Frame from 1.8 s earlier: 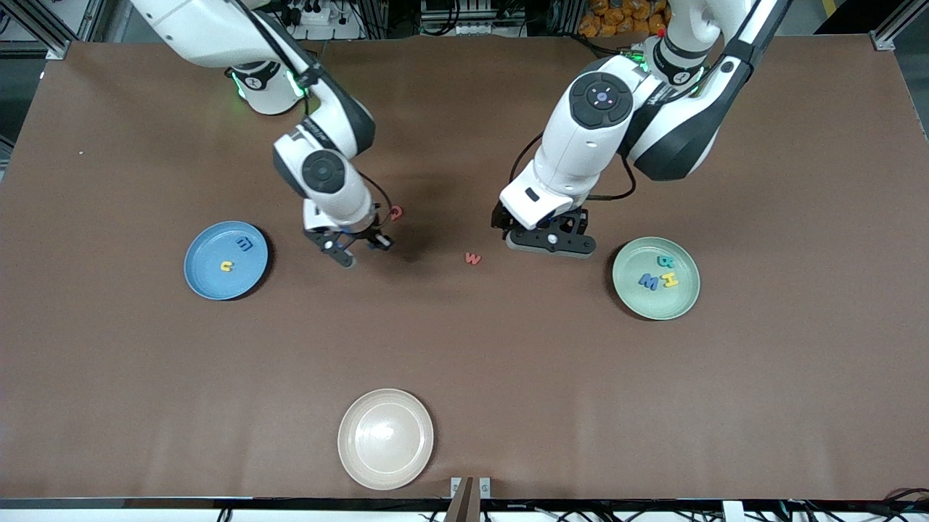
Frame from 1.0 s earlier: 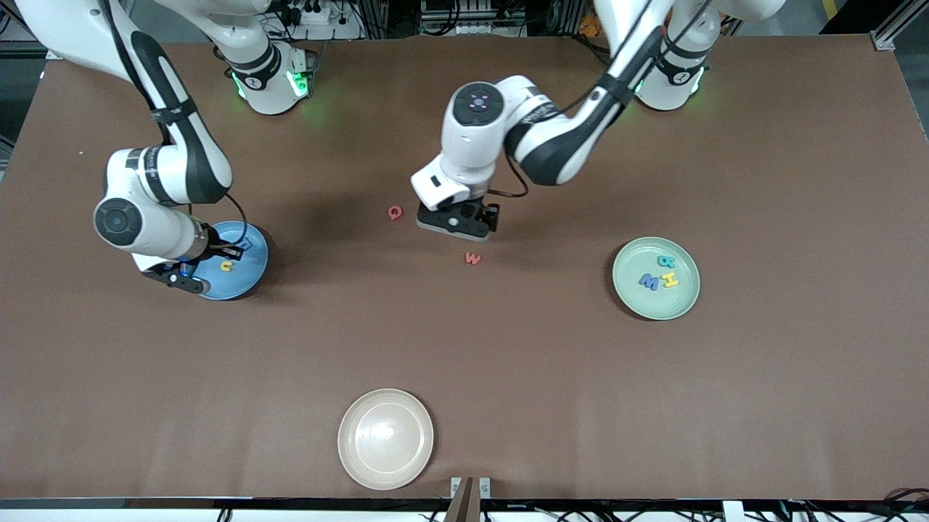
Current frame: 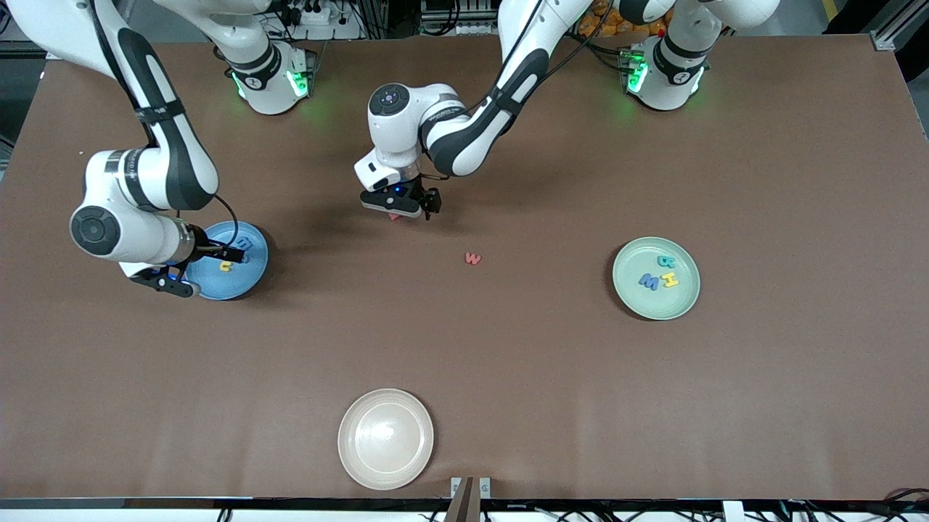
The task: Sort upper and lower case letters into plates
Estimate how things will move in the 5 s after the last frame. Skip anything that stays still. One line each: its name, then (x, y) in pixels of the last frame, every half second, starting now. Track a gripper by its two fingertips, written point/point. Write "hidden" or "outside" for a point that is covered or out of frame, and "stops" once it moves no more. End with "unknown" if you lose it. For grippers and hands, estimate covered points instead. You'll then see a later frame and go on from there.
red letter Q: (395, 213) (395, 213) (395, 213) (395, 213) (395, 214) (399, 214) hidden hidden hidden hidden (656, 270)
robot's left gripper: (392, 210)/(427, 217) (382, 211)/(417, 217) (379, 208)/(412, 215) (384, 209)/(406, 214) (388, 211)/(402, 214) (391, 211)/(404, 213) (427, 225)/(442, 225) (541, 255)/(558, 255) (632, 257)/(649, 257) (652, 263)/(668, 262) (654, 270)/(697, 269)
robot's right gripper: (201, 242)/(238, 254) (219, 250)/(257, 265) (271, 250)/(308, 266) (282, 258)/(319, 274) (280, 260)/(316, 277) (278, 263)/(315, 280) (276, 262)/(312, 280) (261, 262)/(297, 282) (287, 256)/(317, 284) (364, 253)/(385, 288) (422, 251)/(434, 287)

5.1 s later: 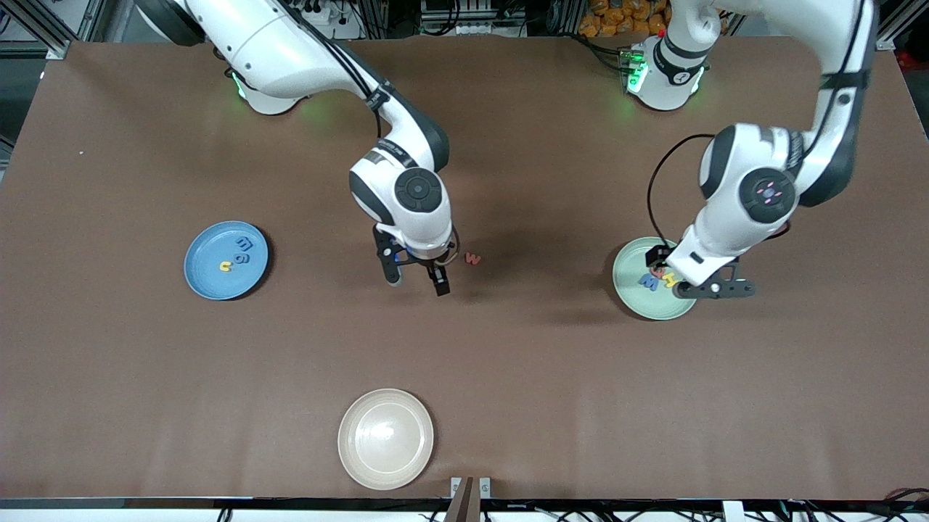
red letter w: (472, 258) (472, 258) (472, 258) hidden hidden hidden hidden hidden hidden hidden (311, 260)
robot's left gripper: (658, 268)/(703, 267) (706, 232)/(761, 230) (742, 200)/(803, 197) (757, 198)/(818, 192) (770, 198)/(832, 191) (769, 195)/(830, 188) (771, 190)/(834, 187) stops
robot's right gripper: (428, 251)/(440, 287) (450, 250)/(457, 285) (463, 245)/(470, 279) (469, 238)/(477, 271) (469, 241)/(476, 269) (469, 245)/(474, 269) (472, 254)/(474, 265) (472, 254)/(475, 264) (460, 252)/(463, 262) (392, 258)/(398, 269) (287, 258)/(296, 267)

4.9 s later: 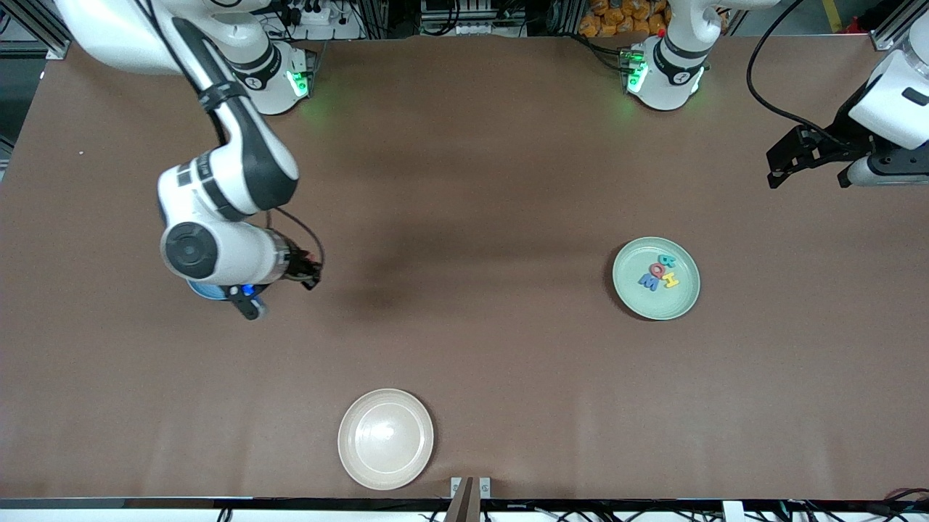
red letter w: (311, 260) hidden hidden hidden hidden hidden (221, 257) stops
robot's right gripper: (309, 256)/(317, 265) (244, 255)/(254, 262) (225, 253)/(235, 258) (204, 248)/(233, 260) (168, 248)/(208, 258) (137, 249)/(184, 255) (111, 243)/(165, 247) (83, 229)/(139, 235) (51, 213)/(108, 221) (52, 210)/(109, 217) (61, 207)/(119, 212)

